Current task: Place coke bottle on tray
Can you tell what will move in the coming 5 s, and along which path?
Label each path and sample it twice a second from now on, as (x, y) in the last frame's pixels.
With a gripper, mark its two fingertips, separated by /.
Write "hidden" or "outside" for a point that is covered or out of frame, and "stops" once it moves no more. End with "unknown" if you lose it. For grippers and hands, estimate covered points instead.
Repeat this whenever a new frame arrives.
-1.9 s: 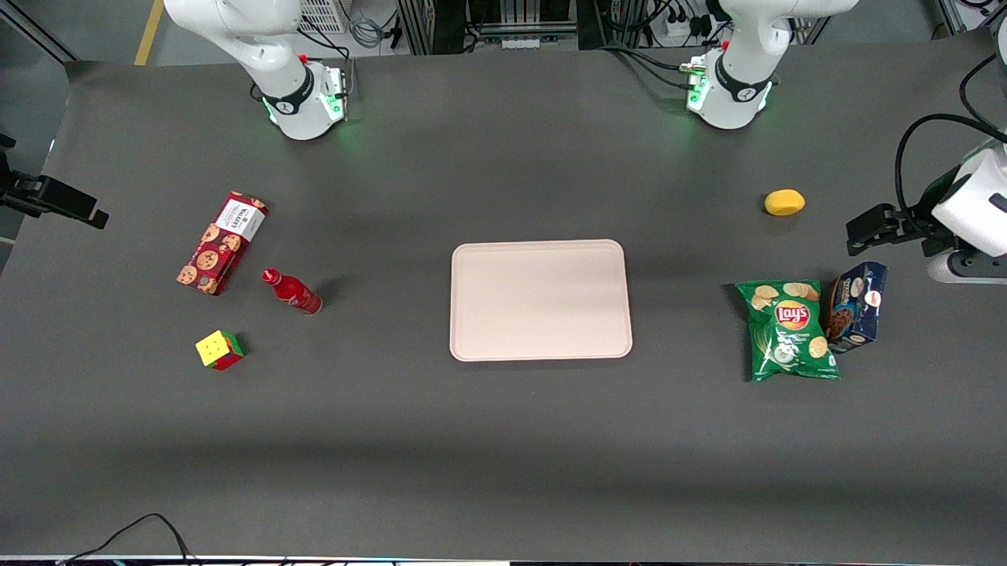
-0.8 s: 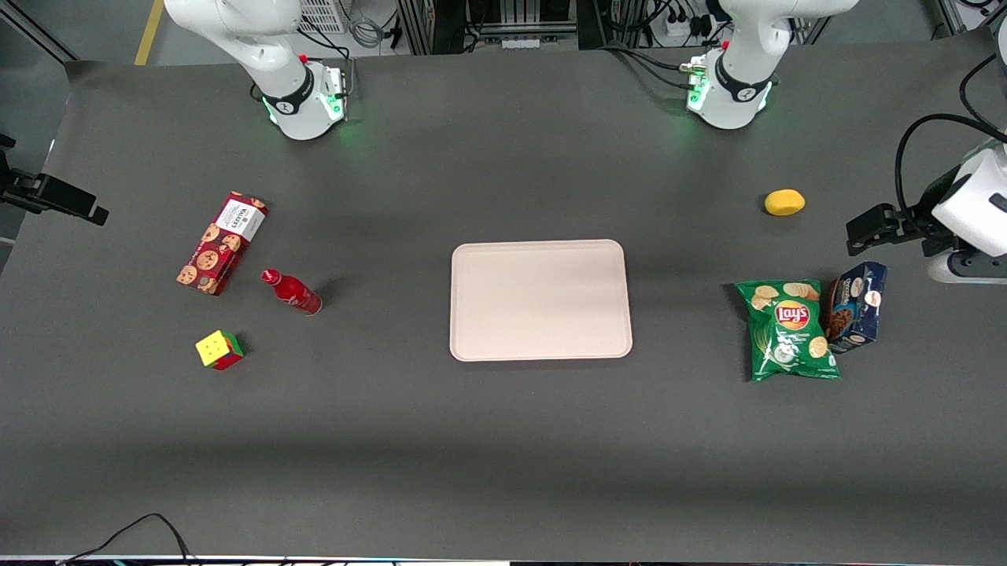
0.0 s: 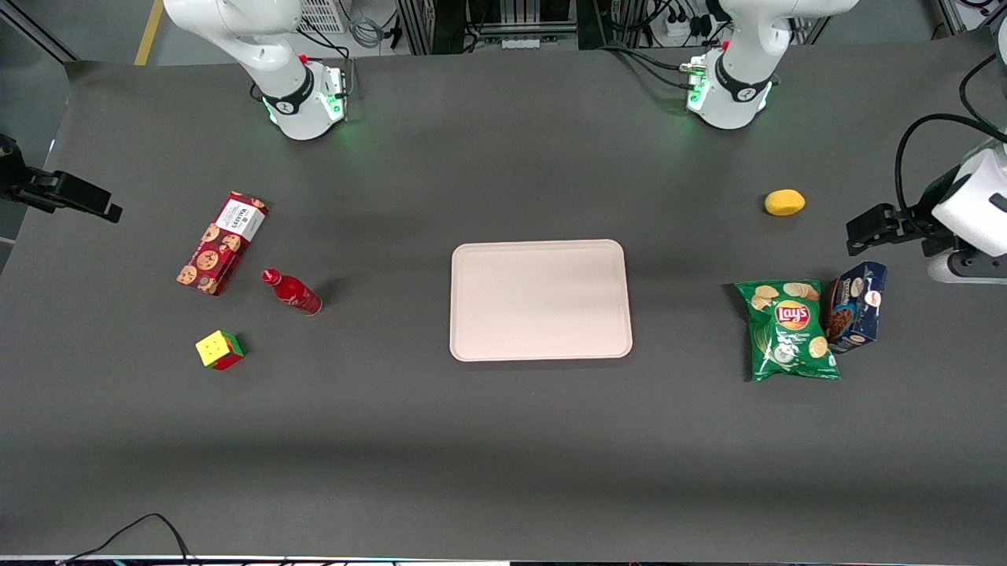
red coke bottle: (293, 292) (293, 292) (293, 292) (293, 292) (293, 292) (293, 292) (293, 292) (293, 292) (294, 292) (300, 292) (278, 273)
gripper: (60, 209)/(118, 217) (107, 211)/(166, 215) (167, 246)/(218, 249) (204, 254)/(250, 255) (224, 268)/(268, 268) (240, 282)/(282, 282) (246, 286)/(288, 286) (248, 286)/(290, 287) (263, 287)/(291, 287) (275, 288)/(290, 287) (248, 271)/(264, 271)

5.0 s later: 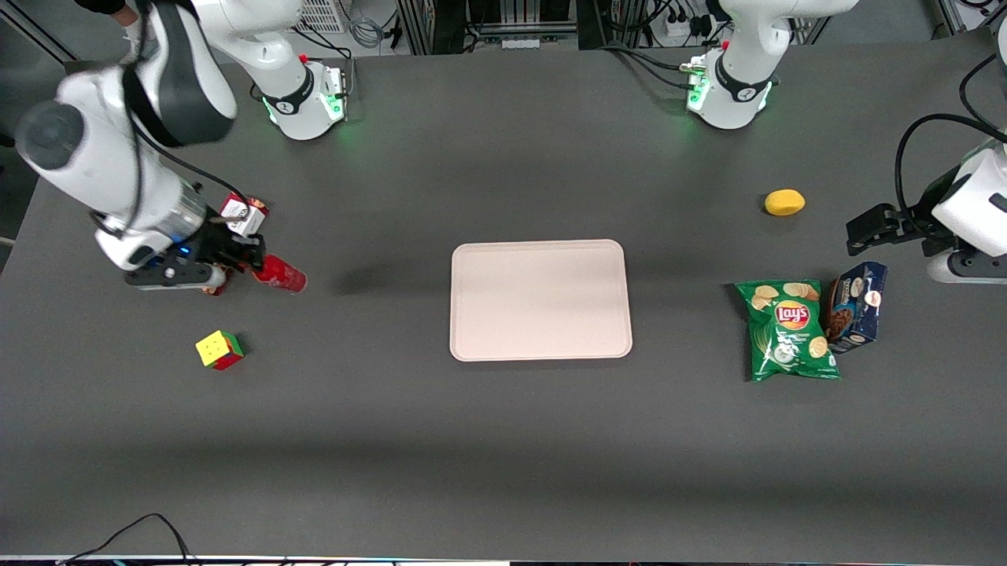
red coke bottle: (277, 272) (250, 224) (338, 236) (433, 250) (467, 272) (474, 295) stops
gripper: (244, 269)/(260, 268) (204, 213)/(223, 210) (319, 196)/(339, 195) (432, 216)/(451, 215) (456, 273)/(472, 274) (462, 288)/(477, 289) (461, 294)/(477, 295) (446, 295)/(485, 297) (442, 294)/(488, 296) (401, 281)/(455, 279) (192, 249)/(258, 250)

